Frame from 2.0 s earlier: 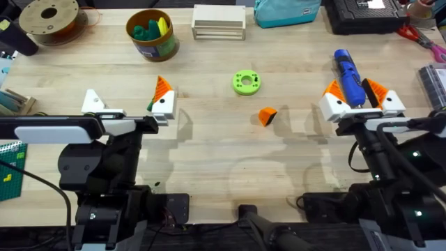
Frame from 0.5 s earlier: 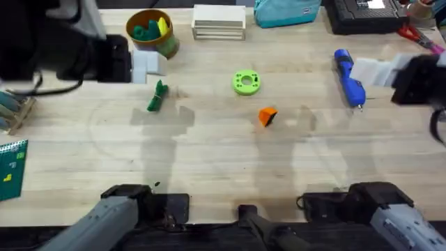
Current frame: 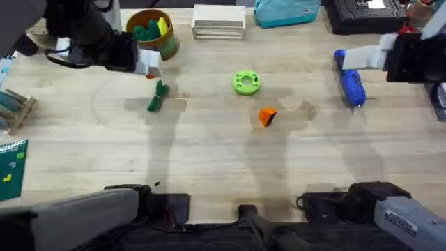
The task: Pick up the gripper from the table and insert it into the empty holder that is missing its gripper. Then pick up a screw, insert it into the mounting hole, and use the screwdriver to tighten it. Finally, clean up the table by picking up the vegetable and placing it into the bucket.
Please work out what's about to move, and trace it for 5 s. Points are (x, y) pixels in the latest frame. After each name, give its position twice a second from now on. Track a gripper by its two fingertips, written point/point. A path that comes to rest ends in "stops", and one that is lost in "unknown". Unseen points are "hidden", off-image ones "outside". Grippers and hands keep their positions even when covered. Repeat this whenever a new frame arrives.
left gripper: (110, 74)/(151, 78) (127, 86)/(168, 95) (130, 89)/(171, 98) (142, 93)/(163, 99) (139, 93)/(165, 100) (134, 85)/(177, 95) (111, 31)/(163, 32) (86, 35)/(161, 33) (61, 38)/(159, 35) (104, 86)/(170, 78) (118, 90)/(180, 86)

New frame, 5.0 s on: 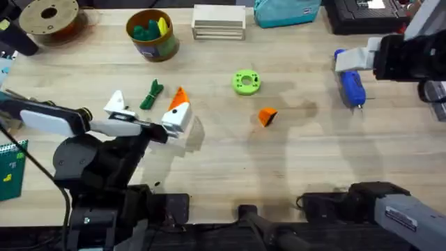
left gripper: (118, 90)/(180, 86) (134, 84)/(197, 97) (143, 83)/(205, 104) (145, 83)/(206, 105) stops
right gripper: (337, 68)/(360, 66) (337, 68)/(360, 66) (337, 68)/(360, 66) (337, 68)/(360, 66) (336, 68)/(359, 67) (318, 77)/(340, 74) (261, 109)/(281, 101) (254, 120)/(273, 110) (253, 125)/(271, 114) (257, 125)/(270, 115) (256, 128)/(269, 119)

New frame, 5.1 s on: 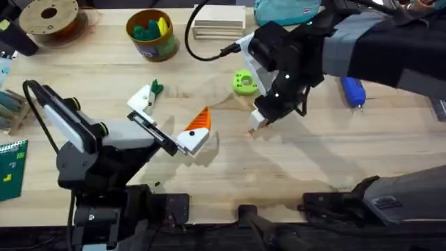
orange gripper finger piece: (268, 116) (268, 116) (268, 116) (267, 117) (261, 110) (237, 75) (219, 67) (203, 79) (187, 90) (187, 93) (180, 95)
left gripper: (148, 85)/(208, 106) (148, 85)/(208, 106) (148, 85)/(208, 106) (148, 85)/(208, 106) (148, 85)/(208, 106) (148, 85)/(208, 106) (150, 86)/(209, 108) (155, 87)/(212, 112) (159, 88)/(215, 116) stops
right gripper: (256, 128)/(268, 119) (257, 121)/(270, 114) (257, 123)/(270, 115) (257, 123)/(268, 116) (257, 110)/(261, 108) (236, 70)/(239, 74) (219, 61)/(222, 68) (204, 72)/(208, 79) (190, 84)/(194, 91) (190, 88)/(194, 95) (184, 89)/(189, 96)

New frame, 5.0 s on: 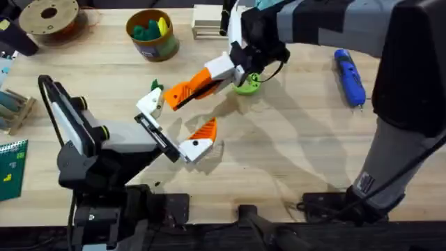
orange gripper finger piece: (180, 95) (176, 98) (173, 101) (170, 100) (168, 99) (164, 99) (161, 100) (159, 100) (159, 100) (168, 102) (170, 101)
left gripper: (160, 88)/(215, 117) (159, 88)/(215, 117) (159, 88)/(215, 116) (156, 87)/(213, 114) (155, 87)/(213, 113) (155, 87)/(212, 112) (154, 87)/(211, 111) (153, 87)/(211, 111) (153, 87)/(211, 112) (188, 90)/(217, 119) (189, 91)/(217, 119)
right gripper: (184, 89)/(189, 96) (180, 92)/(185, 99) (176, 94)/(182, 100) (173, 93)/(178, 99) (170, 92)/(175, 98) (165, 92)/(171, 98) (160, 92)/(167, 98) (157, 93)/(164, 98) (157, 93)/(164, 98) (159, 88)/(172, 94) (180, 73)/(191, 80)

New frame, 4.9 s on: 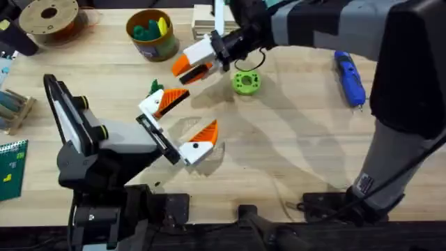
right gripper: (173, 74)/(182, 83) (210, 70)/(226, 70) (229, 78)/(250, 71) (239, 82)/(260, 73) (240, 85)/(258, 75) (241, 85)/(256, 76) (242, 84)/(255, 76) (245, 84)/(255, 78) (246, 84)/(255, 78) (248, 84)/(256, 79) (251, 83)/(255, 80)

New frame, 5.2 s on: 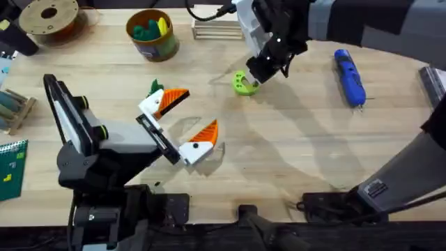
right gripper: (252, 83)/(255, 81) (248, 83)/(256, 78) (248, 83)/(256, 78) (248, 83)/(255, 79) (250, 83)/(255, 80) (255, 81)/(258, 79) (251, 53)/(258, 50) (254, 59)/(261, 55) (257, 73)/(264, 69) (248, 84)/(259, 77) (246, 86)/(256, 79)

